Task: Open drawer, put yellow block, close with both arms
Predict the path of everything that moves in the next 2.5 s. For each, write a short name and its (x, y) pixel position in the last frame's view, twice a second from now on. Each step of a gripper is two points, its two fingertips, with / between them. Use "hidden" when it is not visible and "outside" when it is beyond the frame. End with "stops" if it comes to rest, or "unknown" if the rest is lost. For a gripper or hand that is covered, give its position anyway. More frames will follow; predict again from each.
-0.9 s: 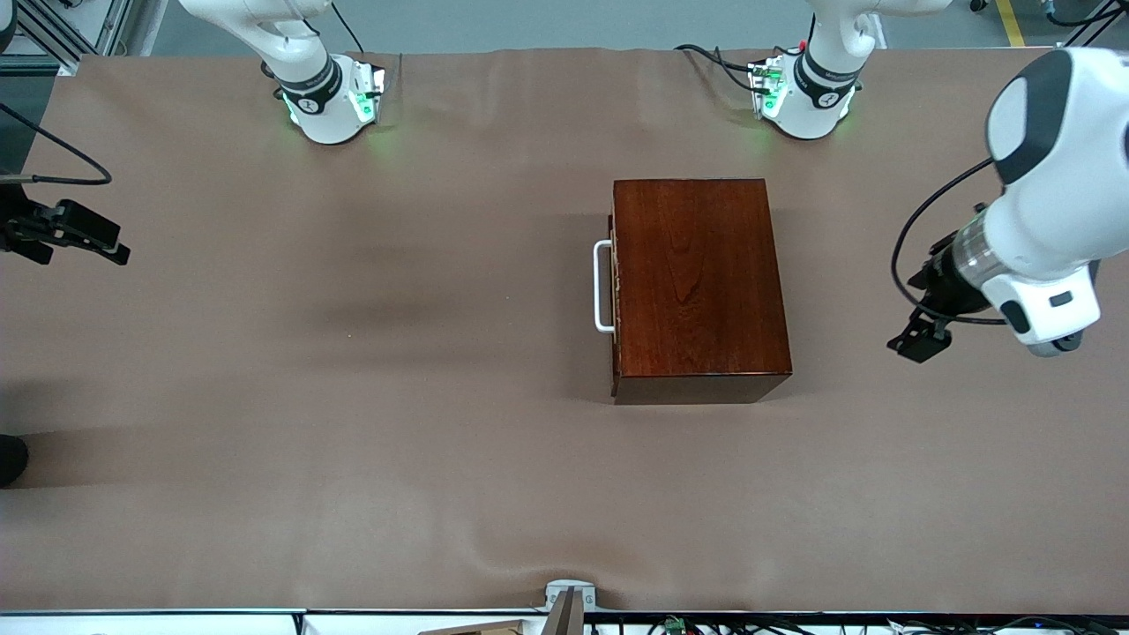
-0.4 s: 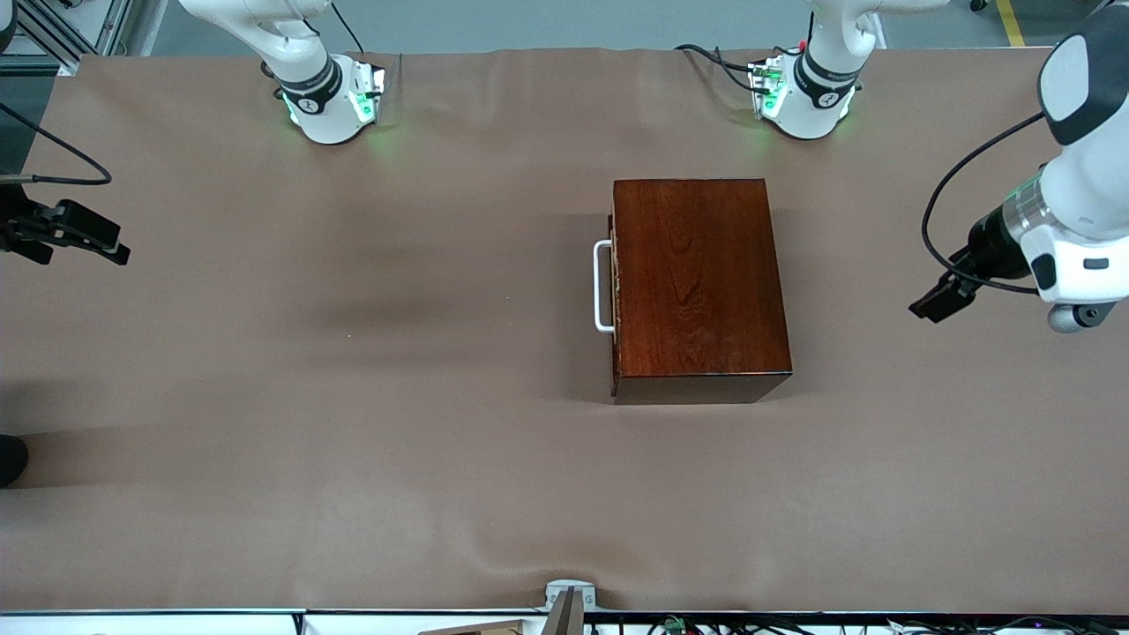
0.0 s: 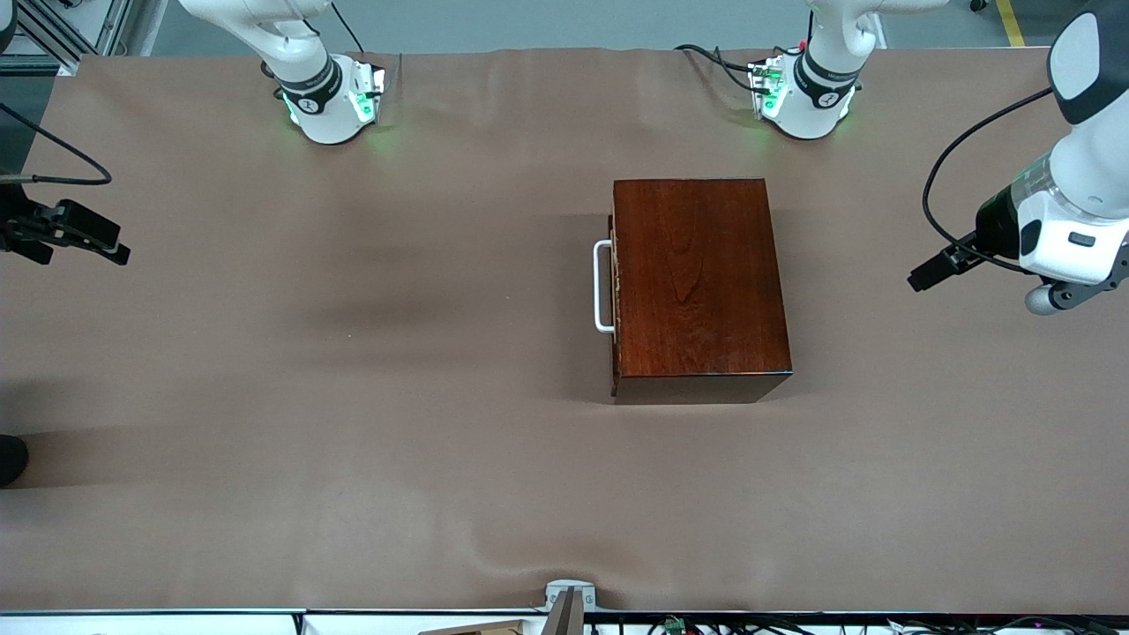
robot's left gripper: (916, 284)/(968, 255) (937, 258)/(999, 243) (948, 247)/(1016, 238) (953, 219)/(1024, 212) (945, 214)/(1017, 210) (954, 230)/(1028, 227)

